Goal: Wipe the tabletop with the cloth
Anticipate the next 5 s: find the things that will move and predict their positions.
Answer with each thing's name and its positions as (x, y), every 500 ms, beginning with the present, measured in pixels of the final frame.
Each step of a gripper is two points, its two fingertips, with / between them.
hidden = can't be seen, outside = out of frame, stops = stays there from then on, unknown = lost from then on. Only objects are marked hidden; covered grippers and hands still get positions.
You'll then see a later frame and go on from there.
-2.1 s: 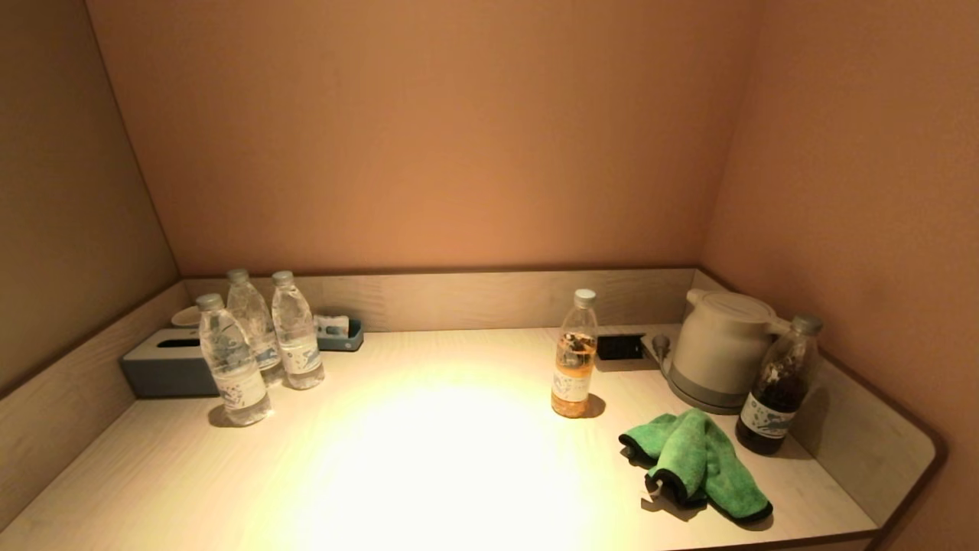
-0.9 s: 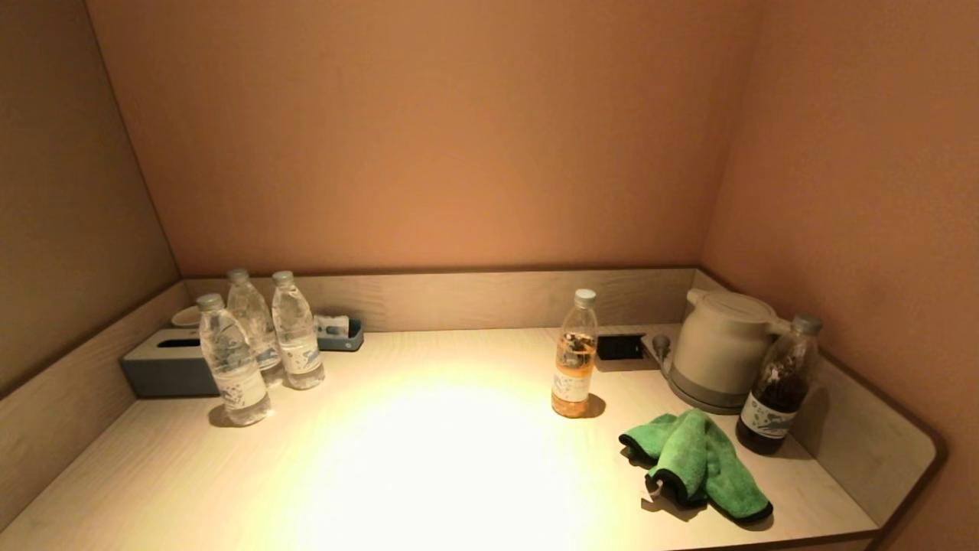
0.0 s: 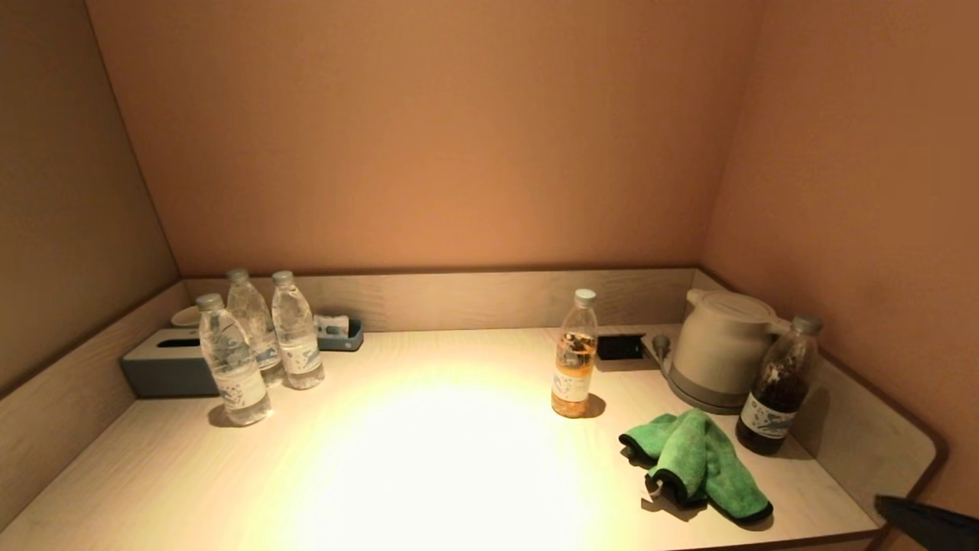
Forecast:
green cloth with black trim: (696, 464) (696, 464) (696, 464) (696, 464) (696, 464) (696, 464) (696, 465) (695, 463) (692, 460) (661, 429) (565, 387)
robot's right gripper: (872, 489)/(873, 489) (732, 390)/(733, 390) (697, 390)/(697, 390) (690, 404)/(690, 404) (671, 412)/(712, 420) (655, 421)/(716, 435) (648, 432)/(715, 449) (666, 442)/(692, 448) (679, 441)/(681, 442) (655, 387)/(657, 388) (570, 337)/(571, 337)

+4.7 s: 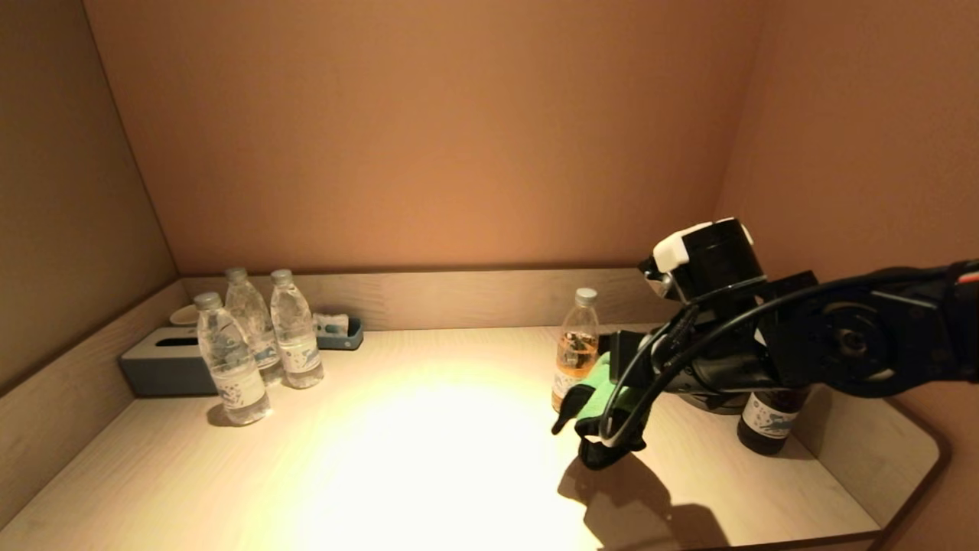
green cloth with black trim: (601, 404) (534, 372) (486, 370) (441, 370) (410, 384) (404, 387) (402, 390) (401, 393) (398, 400) (402, 415) (404, 441)
robot's right gripper: (613, 365)/(615, 365) (535, 328)/(536, 327) (478, 315)/(479, 315) (429, 329)/(430, 329) (399, 348)/(401, 348) (394, 352)/(396, 351) (394, 355)/(396, 355) (392, 357)/(394, 356) (391, 359)/(392, 359) (389, 377)/(391, 376) (394, 407)/(395, 407)

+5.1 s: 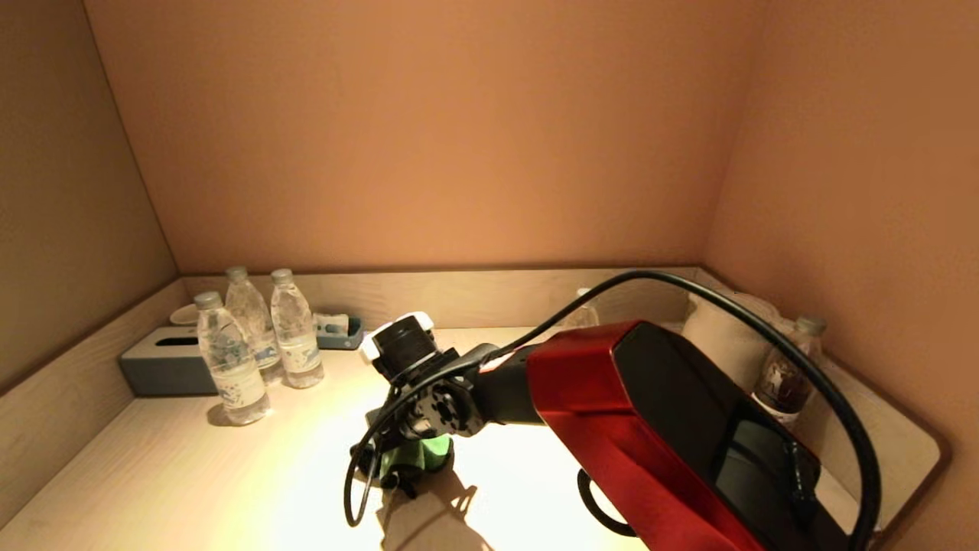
green cloth with black trim: (404, 448) (404, 467) (402, 480) (400, 490) (412, 474) (432, 470) (441, 492) (411, 517) (395, 508) (436, 469) (454, 472)
robot's right gripper: (397, 417)/(398, 416) (399, 447)/(400, 447) (396, 479)/(398, 478) (386, 483)/(387, 482) (399, 460)/(401, 459) (444, 449)/(445, 448) (449, 481)/(451, 480) (392, 506)/(393, 505) (374, 490)/(376, 489) (425, 446)/(426, 445) (460, 454)/(462, 453)

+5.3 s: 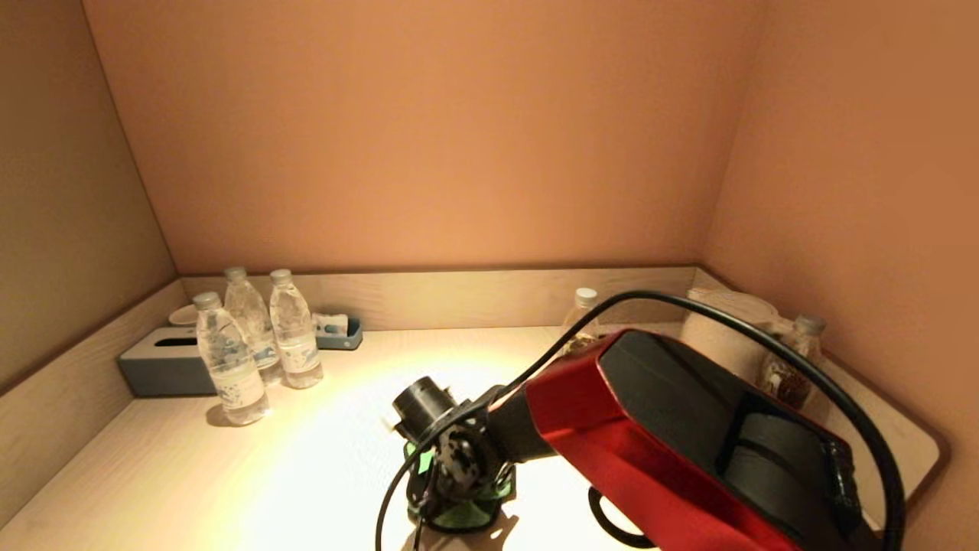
green cloth with black trim: (459, 488) (402, 523) (402, 497) (431, 471) (476, 460) (577, 427) (686, 394) (710, 402) (707, 412) (691, 419) (688, 429)
robot's right gripper: (446, 482)/(447, 481) (379, 524)/(380, 523) (371, 467)/(372, 466) (444, 455)/(445, 454) (484, 442)/(485, 442) (578, 379)/(580, 379) (696, 358)/(697, 358) (713, 361)/(714, 361) (706, 373)/(707, 373) (687, 385)/(689, 385) (668, 397)/(692, 396)

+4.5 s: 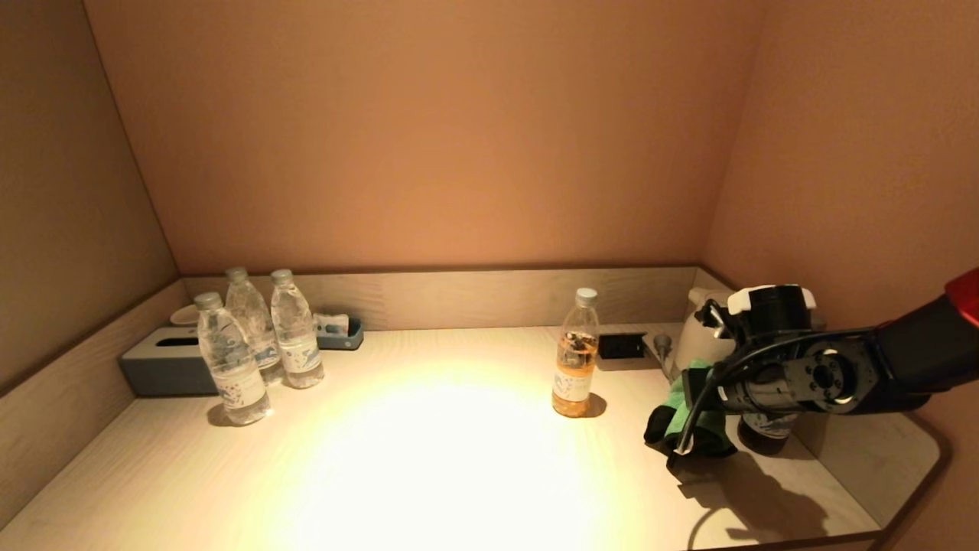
green cloth with black trim: (691, 418) (688, 428) (685, 438) stops
robot's right gripper: (689, 384)/(690, 384) (670, 396)/(691, 396) (660, 394)/(709, 392) (702, 373)/(704, 373) (738, 336)/(738, 336) (846, 250)/(846, 250) outside outside outside outside outside

